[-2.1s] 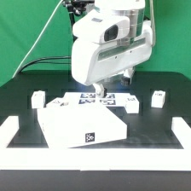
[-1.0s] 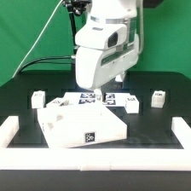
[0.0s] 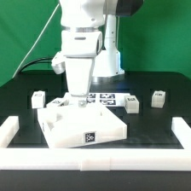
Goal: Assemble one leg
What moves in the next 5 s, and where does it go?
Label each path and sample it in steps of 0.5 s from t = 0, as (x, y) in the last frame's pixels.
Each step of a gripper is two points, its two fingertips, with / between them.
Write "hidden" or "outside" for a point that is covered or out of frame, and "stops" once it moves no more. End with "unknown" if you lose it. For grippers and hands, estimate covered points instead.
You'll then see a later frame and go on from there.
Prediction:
white square tabletop: (81, 124) (81, 124) (81, 124) (81, 124) (79, 125) (76, 125) (72, 125) (88, 127) (102, 129) (116, 132) (130, 134)
gripper: (82, 105)/(84, 93) (83, 106)/(82, 94) (83, 107)/(79, 95) (81, 114)/(78, 101) (79, 116)/(76, 103) (78, 110)/(77, 108) (77, 110)/(77, 108) (91, 112)/(91, 110) (120, 117)/(120, 115) (137, 121)/(136, 119) (138, 121)/(138, 119)

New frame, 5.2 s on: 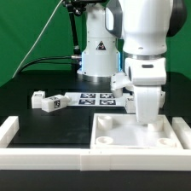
white square tabletop: (136, 135) (140, 135) (144, 136) (146, 136) stops
gripper: (140, 122)/(139, 120) (149, 122)/(148, 120) (150, 126)/(147, 117) (151, 129)/(146, 114) (148, 117)/(145, 105) (147, 105)/(146, 94) (141, 104)/(152, 95) (139, 100)/(163, 96) (142, 97)/(168, 98) (147, 95)/(172, 99) (150, 94)/(174, 97)

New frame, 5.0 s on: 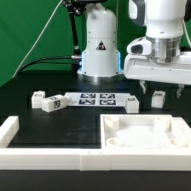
white table leg with tags: (158, 99) (158, 99) (158, 99) (158, 99) (158, 99) (158, 99) (158, 99) (158, 99) (159, 89) (162, 83) (164, 84)
gripper: (150, 94)/(174, 97) (148, 96)/(172, 98) (149, 96)/(173, 97) (143, 97)/(166, 99) (142, 94)/(165, 96) (146, 95)/(169, 98) (153, 96)/(163, 97) (153, 96)/(163, 97) (154, 85)/(164, 86) (155, 78)/(166, 79) (158, 82)/(169, 83)

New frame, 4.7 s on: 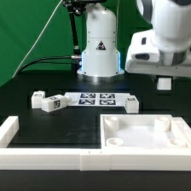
white table leg with tags: (164, 83) (165, 84) (167, 83) (169, 81) (168, 83) (165, 87) (167, 93) (169, 99) (171, 104) (174, 108) (175, 112)
gripper: (158, 81)/(169, 82) (160, 82)/(171, 82) (167, 81)/(179, 80) (162, 81)/(174, 80) (160, 82)/(172, 81) (156, 87)/(169, 85) (157, 93)/(171, 91) (158, 98)/(172, 97) (160, 103)/(174, 101) (163, 108)/(178, 106) (167, 115)/(182, 113)

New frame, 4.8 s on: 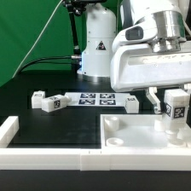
white table leg with tags: (175, 111) (175, 115) (176, 119) (176, 122) (176, 122) (176, 122) (176, 122) (176, 122) (177, 122) (177, 122) (175, 122)
gripper: (164, 112)/(179, 110) (169, 117)/(184, 115) (168, 122)/(183, 120) (160, 123)/(189, 119) (159, 123)/outside (159, 117)/outside (161, 116)/outside (158, 116)/outside (160, 113)/(189, 107) (167, 112)/(182, 109) (167, 110)/(184, 111)

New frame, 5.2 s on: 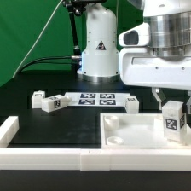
white table leg with tags: (174, 122) (175, 122) (175, 122) (175, 122) (176, 122) (179, 123) (177, 124) (176, 123) (176, 123) stops
gripper: (169, 109)/(184, 111) (177, 108)/(188, 113) (173, 108)/outside (161, 111)/outside (161, 114)/outside (169, 113)/(185, 111) (168, 113)/(186, 113) (173, 111)/(186, 115) (178, 111)/(187, 116) (174, 107)/outside (162, 113)/outside

